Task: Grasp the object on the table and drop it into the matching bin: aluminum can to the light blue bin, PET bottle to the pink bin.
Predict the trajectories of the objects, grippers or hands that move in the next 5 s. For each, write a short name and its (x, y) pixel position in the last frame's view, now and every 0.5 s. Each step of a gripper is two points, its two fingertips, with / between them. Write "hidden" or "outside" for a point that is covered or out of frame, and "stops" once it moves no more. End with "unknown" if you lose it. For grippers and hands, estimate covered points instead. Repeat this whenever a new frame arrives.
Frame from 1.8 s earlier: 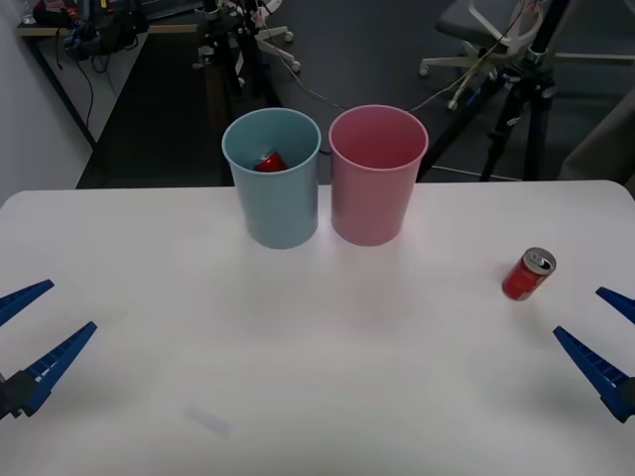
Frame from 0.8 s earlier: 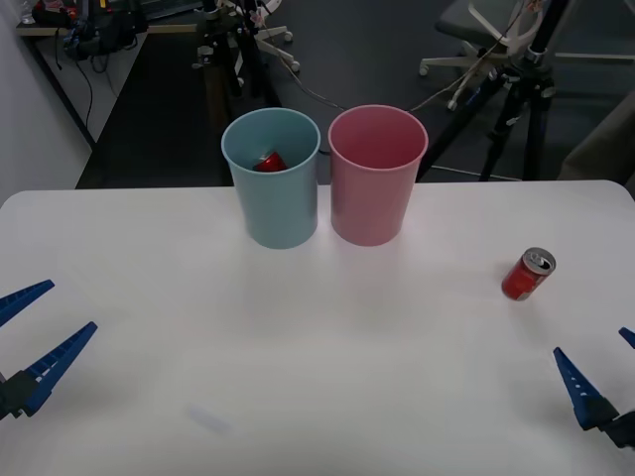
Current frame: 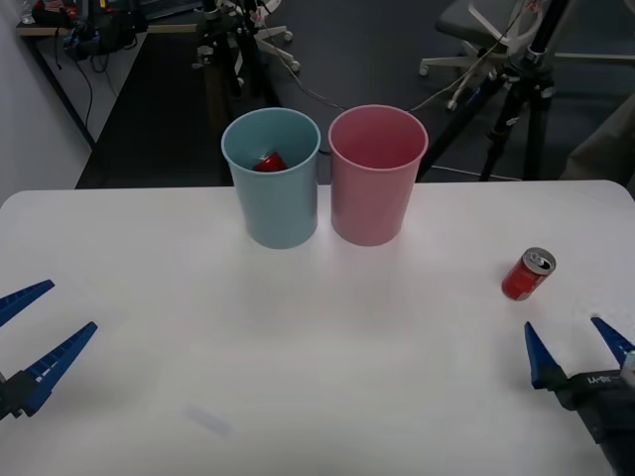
red aluminum can: (528, 274) (528, 274) (528, 274) (528, 274) (528, 274) (530, 271) (531, 267) (533, 263) (525, 254) (467, 231) (403, 180)
robot's right gripper: (534, 329)/(596, 323) (515, 306)/(571, 302) (499, 287)/(553, 283) (497, 270)/(551, 268) (496, 264)/(551, 262) (509, 264)/(534, 263) (519, 262)/(522, 262) (527, 250)/(530, 250) (520, 238)/(524, 237) (454, 215)/(457, 214) (391, 165)/(395, 163)

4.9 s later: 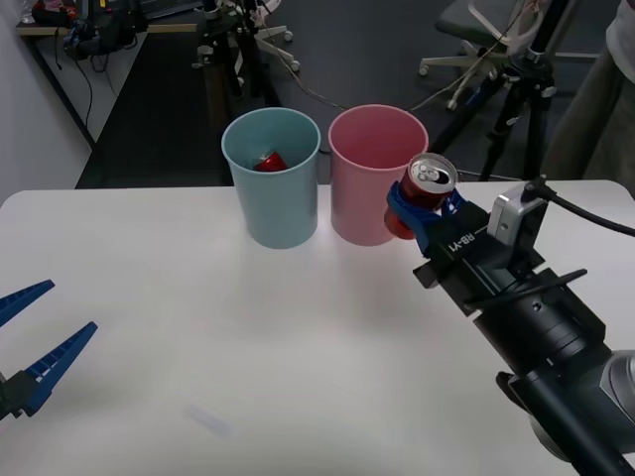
red aluminum can: (420, 195) (357, 139) (304, 95) (278, 83) (270, 83) (273, 97) (283, 125) (292, 152) (296, 162) stops
robot's right gripper: (406, 180)/(410, 179) (344, 124)/(347, 122) (292, 81)/(295, 80) (264, 68)/(267, 67) (263, 70)/(266, 69) (250, 76)/(276, 68) (232, 82)/(292, 62) (234, 84)/(292, 64) (264, 95)/(324, 72) (350, 171)/(404, 135) (449, 254)/(495, 207)

